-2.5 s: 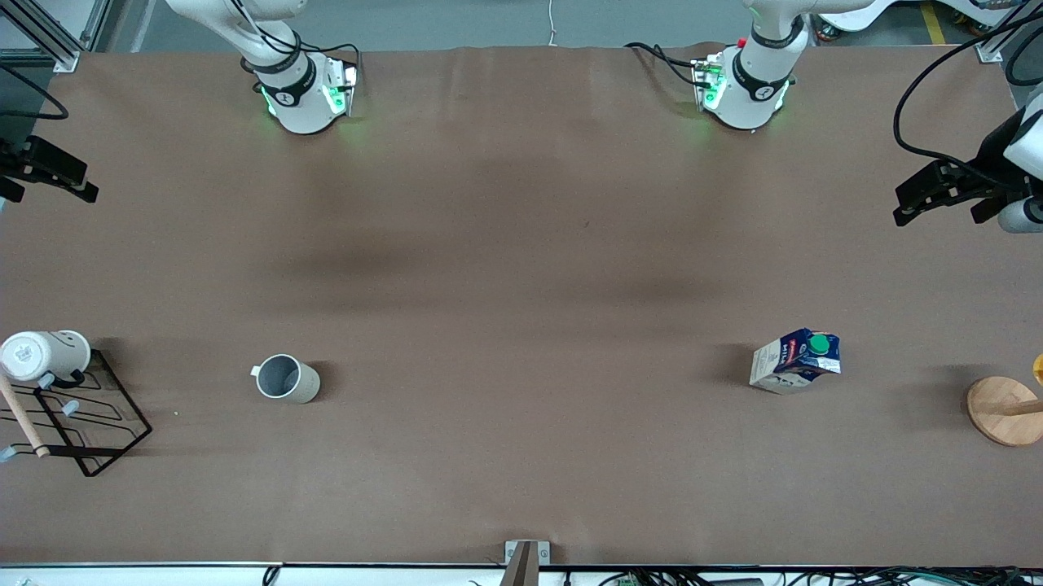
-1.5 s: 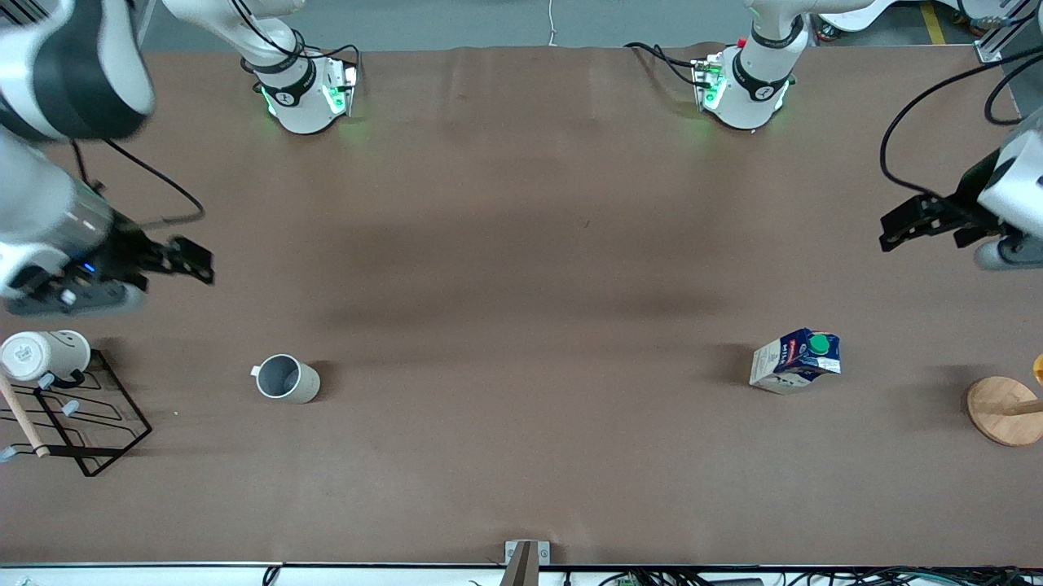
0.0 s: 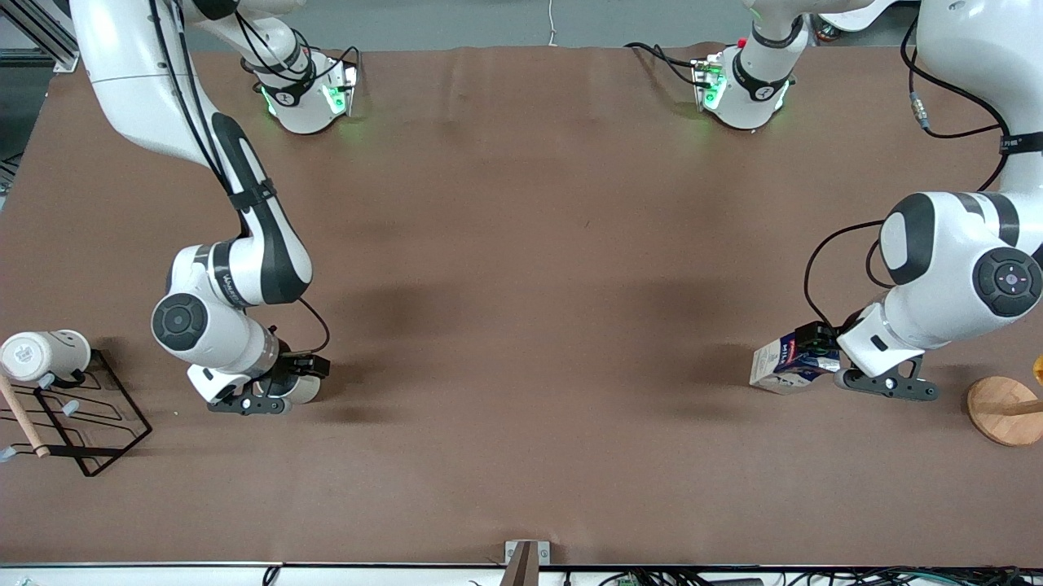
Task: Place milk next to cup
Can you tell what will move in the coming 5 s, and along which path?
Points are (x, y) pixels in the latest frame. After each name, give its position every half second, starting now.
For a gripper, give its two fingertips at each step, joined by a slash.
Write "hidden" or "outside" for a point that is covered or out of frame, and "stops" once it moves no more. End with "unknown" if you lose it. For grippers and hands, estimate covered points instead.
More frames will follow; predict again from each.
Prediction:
grey mug: (287, 379) (287, 379) (320, 370) (381, 354) (442, 338) (474, 332) (486, 332) stops
blue and white milk carton: (795, 360) (795, 360) (797, 362) (800, 367) (802, 371) (791, 368) (766, 361) (721, 347) (671, 327) (613, 299) (553, 265)
robot's left gripper: (800, 350)/(852, 359) (790, 356)/(839, 365) (795, 360)/(824, 366) (798, 363)/(825, 368) (806, 369)/(833, 373) (798, 365)/(826, 368) (770, 356)/(798, 358) (721, 341)/(749, 341) (671, 319)/(699, 317) (612, 290)/(640, 288) (543, 245)/(571, 243)
robot's right gripper: (274, 373)/(319, 374) (296, 373)/(317, 374) (303, 375)/(305, 376) (325, 369)/(328, 369) (442, 326)/(444, 326) (497, 317)/(500, 316) (504, 319)/(506, 319) (498, 328)/(515, 324) (483, 336)/(530, 330) (346, 322)/(402, 323) (143, 310)/(202, 307)

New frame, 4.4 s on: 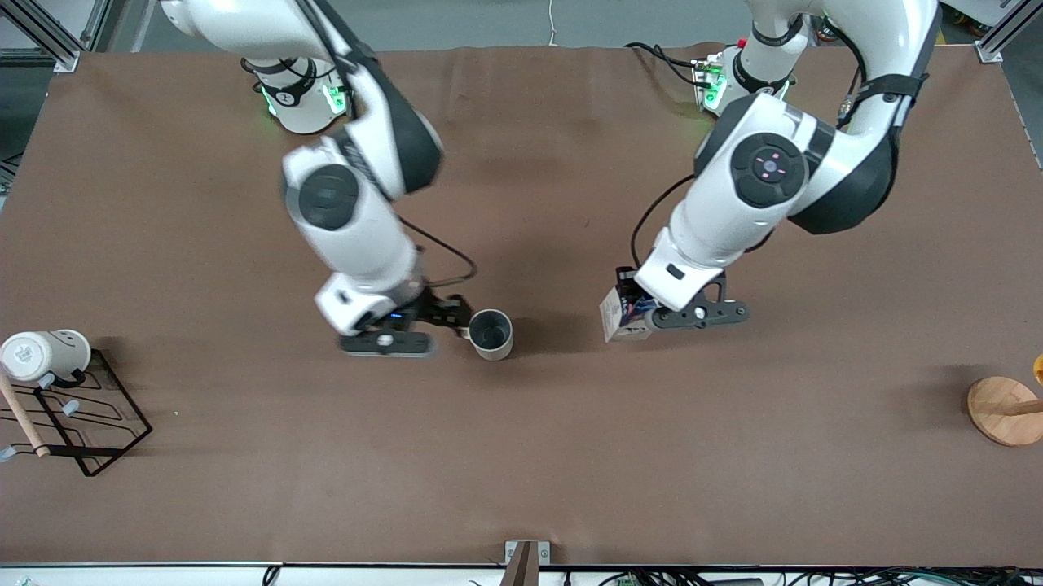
blue and white milk carton: (631, 309) (566, 273) (521, 248) (511, 256) (501, 264) stops
robot's left gripper: (627, 298)/(654, 296) (559, 256)/(587, 255) (503, 226)/(530, 227) (482, 242)/(508, 244) (480, 254)/(504, 256) (478, 256)/(504, 258) (462, 252)/(508, 256) (487, 273)/(542, 271) (650, 331)/(705, 310) (774, 321)/(835, 304) (857, 256)/(922, 248)
robot's right gripper: (401, 330)/(454, 331) (183, 313)/(241, 313) (60, 266)/(122, 259) (30, 249)/(98, 241) (32, 246)/(100, 238) (37, 223)/(104, 219) stops

